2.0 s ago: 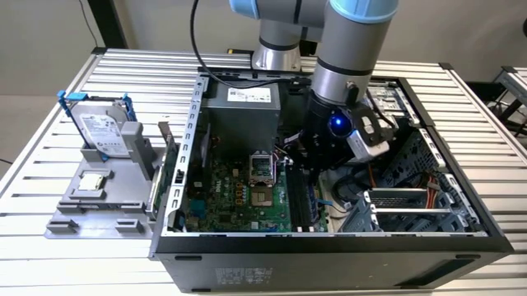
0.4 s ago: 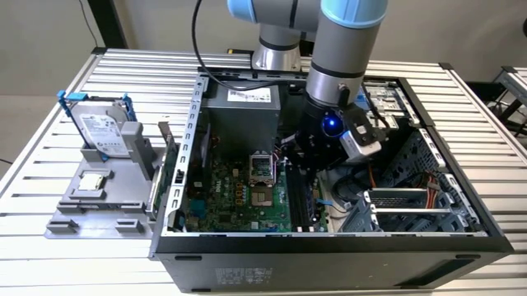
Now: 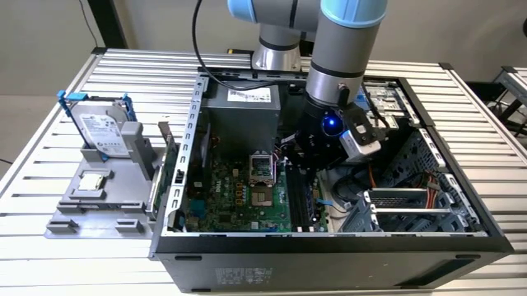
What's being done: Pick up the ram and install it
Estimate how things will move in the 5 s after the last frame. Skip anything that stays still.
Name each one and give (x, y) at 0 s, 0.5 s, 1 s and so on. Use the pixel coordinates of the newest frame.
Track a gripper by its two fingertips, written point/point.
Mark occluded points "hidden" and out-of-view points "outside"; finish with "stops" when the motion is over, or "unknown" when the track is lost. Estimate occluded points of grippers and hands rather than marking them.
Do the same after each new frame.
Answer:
gripper: (308, 181)/(308, 181) (308, 182)/(308, 182) (307, 182)/(307, 182) (306, 182)/(306, 182) (306, 183)/(306, 183) (306, 184)/(306, 184) (306, 184)/(306, 184) (306, 184)/(306, 184) (306, 186)/(306, 186) (305, 187)/(305, 187) (326, 183)/(283, 181)

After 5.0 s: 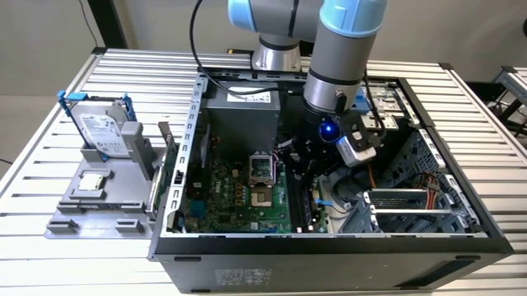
gripper: (326, 183)/(283, 181) (328, 178)/(284, 176) (331, 172)/(285, 169) (330, 167)/(284, 164) (327, 161)/(283, 158) (326, 156)/(283, 152) (328, 151)/(283, 147) (330, 145)/(285, 141) (306, 148)/(306, 148) stops

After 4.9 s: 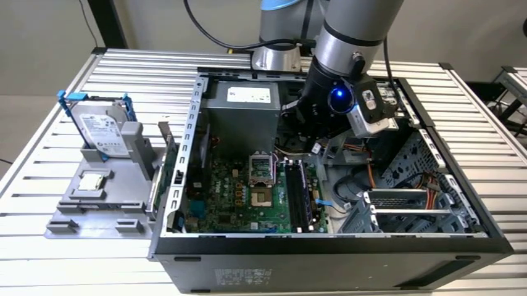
gripper: (306, 148)/(306, 148) (306, 148)/(306, 148) (308, 149)/(308, 149) (311, 153)/(311, 153) (313, 158)/(313, 158) (313, 160)/(313, 160) stops

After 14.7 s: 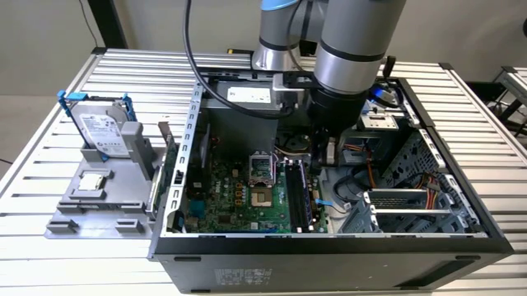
gripper: (313, 171)/(313, 171) (312, 171)/(312, 171) (311, 171)/(311, 171) (310, 169)/(310, 169) (309, 170)/(309, 170) (309, 176)/(309, 176) (308, 179)/(308, 179) stops

